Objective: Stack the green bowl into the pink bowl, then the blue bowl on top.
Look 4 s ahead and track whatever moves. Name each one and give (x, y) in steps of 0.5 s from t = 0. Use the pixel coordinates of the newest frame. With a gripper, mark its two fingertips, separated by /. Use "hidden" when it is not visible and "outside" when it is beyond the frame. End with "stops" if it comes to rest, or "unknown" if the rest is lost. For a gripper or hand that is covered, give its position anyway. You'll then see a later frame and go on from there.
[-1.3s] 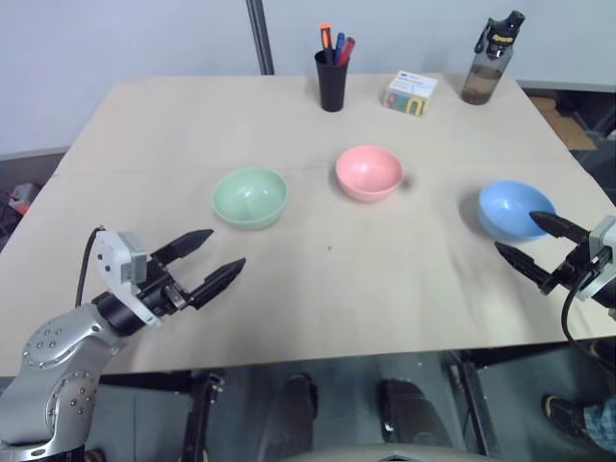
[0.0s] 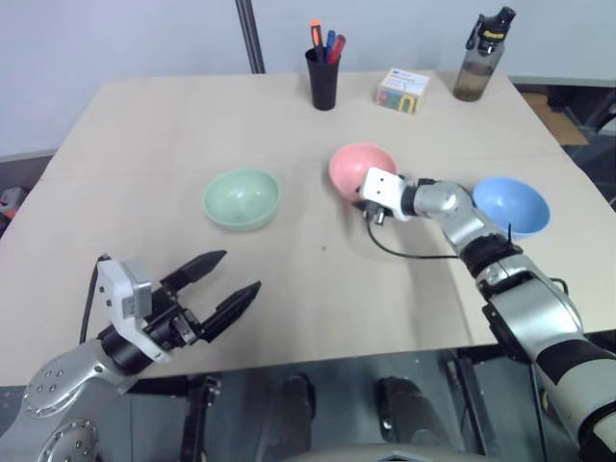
pink bowl: (363, 173) (370, 185) (371, 203) (372, 221) stops
green bowl: (246, 198) (246, 198) (246, 198) (246, 198) (246, 198) (315, 202) (369, 208) (374, 215) (372, 217)
blue bowl: (515, 209) (515, 209) (515, 209) (515, 209) (515, 209) (515, 209) (515, 209) (515, 209) (499, 193)
left gripper: (227, 251)/(261, 282) (225, 236)/(261, 266) (224, 218)/(263, 247) (223, 200)/(265, 228) (248, 203)/(275, 227) (322, 211)/(333, 229) (349, 196)/(356, 214) (286, 204)/(305, 230) (254, 219)/(280, 251)
right gripper: (357, 189)/(352, 202) (361, 192)/(351, 213) (365, 197)/(351, 230) (369, 201)/(350, 247) (399, 199)/(374, 241) (443, 207)/(410, 246) (482, 210)/(444, 244) (493, 211)/(464, 233) (478, 206)/(459, 216)

